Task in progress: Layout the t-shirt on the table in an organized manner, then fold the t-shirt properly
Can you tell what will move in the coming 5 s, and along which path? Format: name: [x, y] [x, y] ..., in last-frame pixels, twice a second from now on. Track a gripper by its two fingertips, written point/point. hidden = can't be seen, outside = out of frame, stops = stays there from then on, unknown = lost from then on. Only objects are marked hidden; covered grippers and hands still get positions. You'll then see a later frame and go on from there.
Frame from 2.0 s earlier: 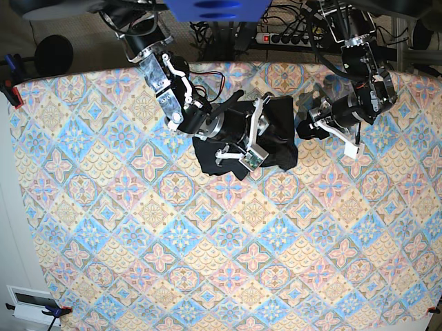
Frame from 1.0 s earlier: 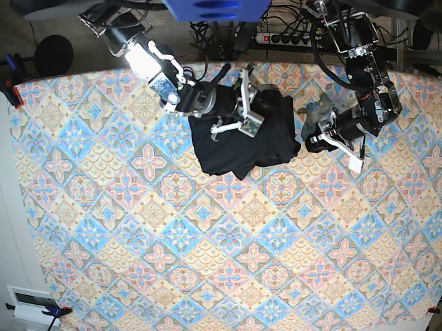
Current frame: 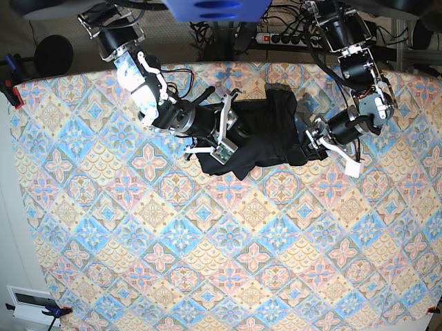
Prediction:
black t-shirt: [251, 135] [259, 136] [266, 136] [260, 136] [257, 136] [257, 136] [258, 134] [258, 131] [258, 131] [256, 131] [254, 131]
robot's left gripper: [302, 158]/[290, 164] [294, 153]/[289, 156] [325, 162]/[323, 163] [314, 161]/[310, 163] [335, 165]/[327, 171] [300, 155]/[288, 159] [346, 152]/[335, 158] [318, 146]/[309, 150] [318, 130]/[308, 133] [314, 128]/[314, 128] [282, 118]/[281, 118]
robot's right gripper: [245, 131]/[237, 140] [245, 131]/[237, 140] [243, 128]/[235, 138] [228, 132]/[223, 137] [216, 125]/[210, 130] [215, 121]/[209, 126] [215, 121]/[209, 125] [220, 114]/[214, 119] [210, 127]/[204, 132] [202, 133]/[196, 138] [197, 149]/[190, 153]

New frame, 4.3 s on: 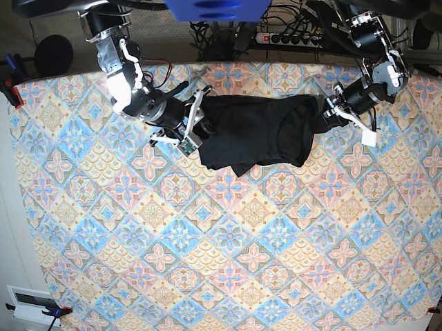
black t-shirt: [257, 131] [255, 131] [253, 131] [252, 131] [252, 132] [251, 133] [250, 133] [249, 132] [249, 137] [245, 147] [242, 151]
robot's left gripper: [314, 131]/[313, 132] [296, 122]/[295, 122] [275, 117]/[274, 117] [269, 110]/[269, 110] [281, 113]/[280, 113] [284, 130]/[284, 130] [276, 174]/[275, 174] [292, 166]/[291, 166] [288, 156]/[287, 156] [259, 188]/[258, 188] [301, 192]/[301, 192]
robot's right gripper: [210, 127]/[204, 132] [197, 143]/[191, 148] [197, 147]/[191, 151] [204, 181]/[203, 182] [222, 168]/[221, 169] [217, 152]/[216, 153] [196, 132]/[194, 133] [193, 137]/[192, 139] [188, 157]/[187, 158] [193, 143]/[192, 144] [211, 137]/[210, 138]

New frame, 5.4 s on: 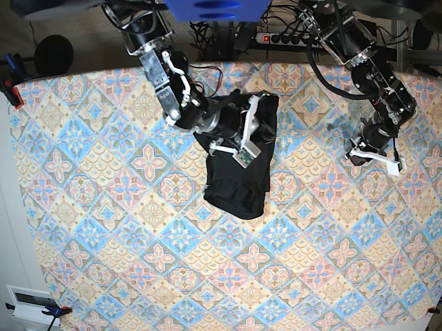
black t-shirt: [240, 154] [233, 153] [222, 152] [183, 163] [148, 172] [141, 173] [141, 173] [141, 173] [139, 174] [132, 178] [128, 179]
robot's left gripper: [353, 165]/[352, 165] [356, 162]/[355, 162] [355, 163]/[354, 163] [353, 163]/[352, 163] [349, 160]/[348, 160] [348, 158]/[348, 158] [331, 163]/[330, 163] [314, 167]/[314, 168] [314, 167]/[313, 168] stops
robot's right gripper: [266, 133]/[265, 135] [266, 135]/[266, 135] [235, 134]/[235, 134] [194, 149]/[194, 149] [165, 163]/[165, 163] [156, 166]/[156, 166] [160, 158]/[160, 158] [162, 132]/[162, 132] [169, 138]/[169, 138] [152, 148]/[152, 148] [157, 142]/[157, 142]

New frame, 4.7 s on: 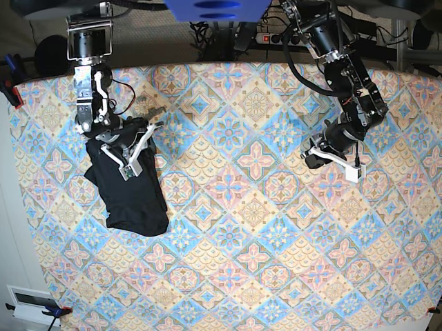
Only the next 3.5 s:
robot's left gripper: [310, 167]/[309, 167] [314, 158]/[314, 158] [340, 91]/[339, 91] [355, 27]/[354, 27] outside outside [268, 12]/[267, 12] [251, 25]/[251, 25]
robot's right gripper: [151, 148]/[151, 148] [161, 132]/[161, 132] [95, 88]/[95, 88] [110, 38]/[109, 38] [133, 11]/[133, 11] [139, 22]/[139, 22] [145, 14]/[145, 14] [125, 7]/[125, 7]

